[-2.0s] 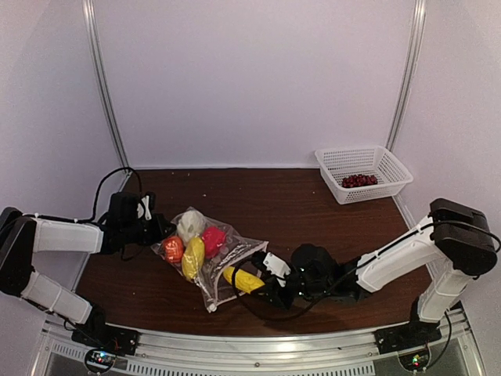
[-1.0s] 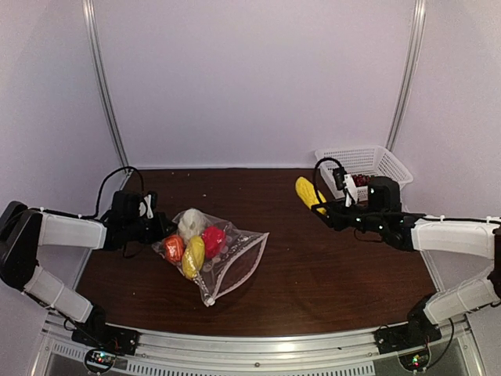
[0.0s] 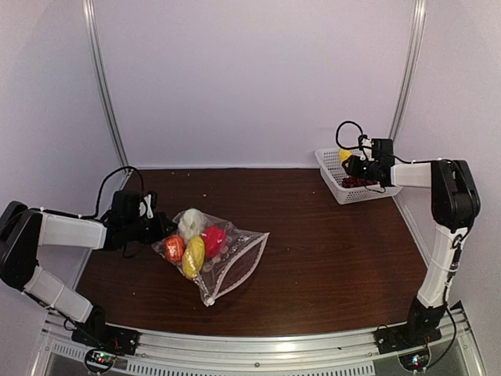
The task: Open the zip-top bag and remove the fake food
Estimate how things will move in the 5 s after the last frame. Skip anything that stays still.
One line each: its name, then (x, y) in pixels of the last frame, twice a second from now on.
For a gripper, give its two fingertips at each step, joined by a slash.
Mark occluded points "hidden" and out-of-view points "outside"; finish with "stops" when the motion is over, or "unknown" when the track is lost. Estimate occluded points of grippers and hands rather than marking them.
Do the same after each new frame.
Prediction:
long yellow toy corn: (345, 158) (338, 174) stops
plump yellow toy fruit: (193, 257) (193, 257) (193, 258) (193, 258) (194, 259) (196, 260) (199, 260) (203, 263) (207, 266) (218, 268) (244, 263)
orange toy pumpkin: (173, 248) (173, 248) (173, 248) (173, 249) (174, 250) (175, 251) (179, 252) (184, 254) (190, 255) (194, 258) (189, 258)
red toy pepper: (212, 241) (212, 241) (212, 241) (212, 241) (213, 241) (214, 241) (217, 240) (220, 240) (223, 241) (223, 243) (215, 245)
white toy cauliflower: (191, 225) (191, 225) (191, 225) (191, 226) (191, 226) (191, 227) (193, 227) (198, 226) (204, 226) (203, 228) (194, 229)
robot's left gripper: (176, 226)/(176, 226) (176, 226)/(176, 226) (176, 227)/(176, 227) (175, 227)/(175, 227) (176, 228)/(176, 227) (176, 229)/(177, 229) (178, 231)/(179, 231) (187, 236)/(187, 236) (198, 234)/(198, 233) (192, 237)/(192, 237) (174, 237)/(175, 237)
robot's right gripper: (345, 164)/(353, 166) (340, 161)/(353, 165) (306, 197)/(318, 194) (274, 238)/(284, 228) (251, 275)/(256, 267) (229, 262)/(234, 258) (221, 257)/(225, 256) (208, 256)/(214, 256) (206, 260)/(214, 262) (217, 262)/(223, 264) (242, 255)/(248, 258)

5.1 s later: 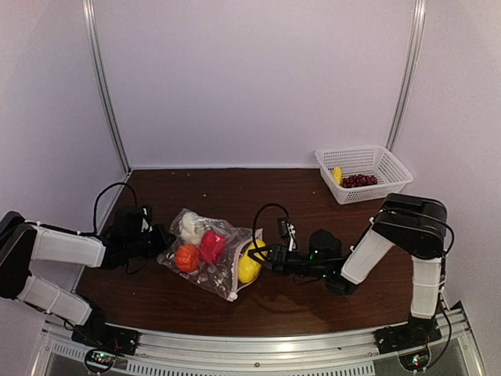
plump yellow toy fruit: (251, 262) (292, 230) (342, 159) (349, 155) (348, 159) (354, 168) (358, 171) stops
robot's right gripper: (250, 253)/(255, 256) (291, 223)/(298, 225) (341, 152)/(351, 155) (348, 149)/(358, 152) (345, 151)/(356, 155) (346, 147)/(368, 151) (350, 125)/(369, 132) (292, 183)/(309, 184) (268, 241)/(278, 238) (240, 255)/(246, 254) (237, 257)/(242, 255)

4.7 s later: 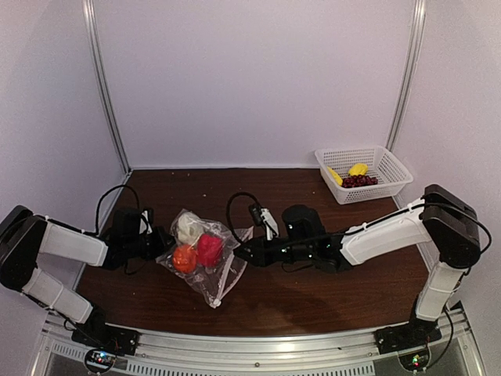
clear zip-top bag: (207, 254) (207, 255) (208, 255) (210, 250) (214, 246) (215, 249) (215, 252) (220, 252) (222, 250) (226, 251) (227, 251)
orange toy pumpkin: (185, 258) (185, 259) (187, 259) (194, 256) (204, 254) (208, 255) (214, 254) (231, 254) (251, 257) (284, 231) (331, 179)
red toy pepper: (209, 249) (210, 249) (211, 248) (217, 241) (225, 233) (224, 238) (224, 241) (231, 242) (233, 246) stops
white toy cauliflower: (189, 230) (190, 230) (191, 229) (194, 228) (201, 227) (203, 229) stops
robot's left gripper: (176, 240)/(176, 240) (175, 240)/(176, 240) (178, 241)/(178, 241) (192, 240)/(192, 240) (202, 242)/(202, 242) (206, 246)/(206, 246) (207, 246)/(207, 246) (198, 245)/(198, 245) (187, 242)/(187, 242) stops
robot's right gripper: (234, 252)/(239, 250) (237, 269)/(241, 267) (219, 258)/(224, 256) (213, 250)/(227, 246) (212, 243)/(230, 239) (204, 263)/(224, 254) (201, 266)/(220, 258) (220, 266)/(237, 257) (242, 269)/(259, 262) (260, 254)/(276, 247) (330, 171)/(346, 176)

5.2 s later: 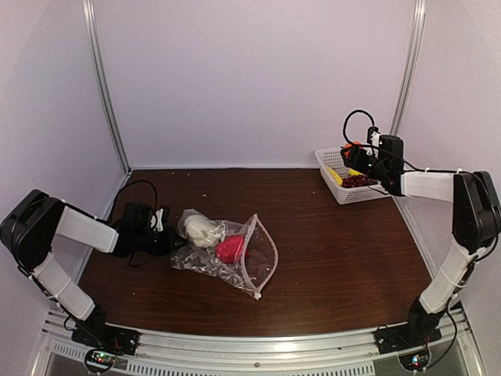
orange toy pumpkin: (354, 152) (346, 149) (342, 168) stops
robot's right gripper: (343, 152)/(359, 159) (338, 149)/(354, 156) (336, 147)/(355, 154) (309, 179)/(325, 180) (271, 233)/(279, 229) (247, 247)/(254, 244) (266, 239)/(280, 234) (254, 254)/(261, 251) (248, 254)/(255, 252) (224, 248)/(244, 245) (222, 248)/(244, 245)

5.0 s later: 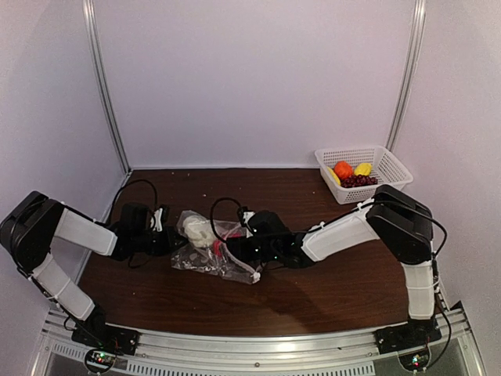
clear zip-top bag: (218, 248) (222, 248) (222, 246) stops
red toy pepper: (227, 244) (234, 244) (275, 218) (334, 172) (357, 159) (380, 167) (387, 180) stops
robot's left gripper: (187, 241)/(187, 241) (186, 241)/(187, 241) (183, 241)/(183, 241) (182, 239)/(182, 239) (182, 239)/(182, 239) (182, 239)/(182, 239) (182, 239)/(182, 239) (182, 235)/(182, 235) (184, 236)/(184, 236) (186, 238)/(186, 238) (177, 231)/(185, 229)
robot's right gripper: (222, 247)/(244, 245) (233, 246)/(250, 243) (273, 229)/(290, 227) (334, 167)/(350, 172) (352, 159)/(368, 164) (377, 163)/(393, 169) (373, 166)/(393, 173) (315, 190)/(329, 190) (281, 228)/(287, 226) (262, 246)/(266, 242) (248, 253)/(258, 241)

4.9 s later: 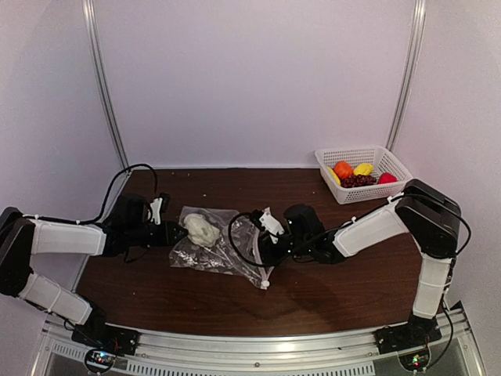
clear zip-top bag: (224, 244) (223, 243) (233, 244) (236, 245) (238, 245) (240, 244) (238, 246) (234, 245) (238, 248) (241, 251) (241, 253)
white toy cauliflower: (201, 230) (202, 230) (217, 229) (225, 229) (226, 231) (225, 233) (219, 236) (221, 237) (229, 237) (237, 238) (238, 241)
robot's left gripper: (181, 233)/(187, 232) (173, 226)/(185, 221) (201, 226)/(201, 226) (214, 230)/(215, 230) (222, 236)/(222, 236) (200, 218)/(200, 218) (198, 222)/(199, 222) (202, 229)/(209, 226) (215, 230)/(216, 230) (222, 244)/(222, 244) (218, 237)/(218, 237)
robot's right gripper: (249, 252)/(258, 241) (245, 255)/(257, 239) (241, 252)/(255, 231) (234, 250)/(245, 228) (237, 245)/(244, 232) (253, 247)/(258, 239) (254, 252)/(260, 242) (243, 249)/(248, 240) (240, 258)/(245, 244) (242, 260)/(250, 240) (245, 253)/(247, 249)

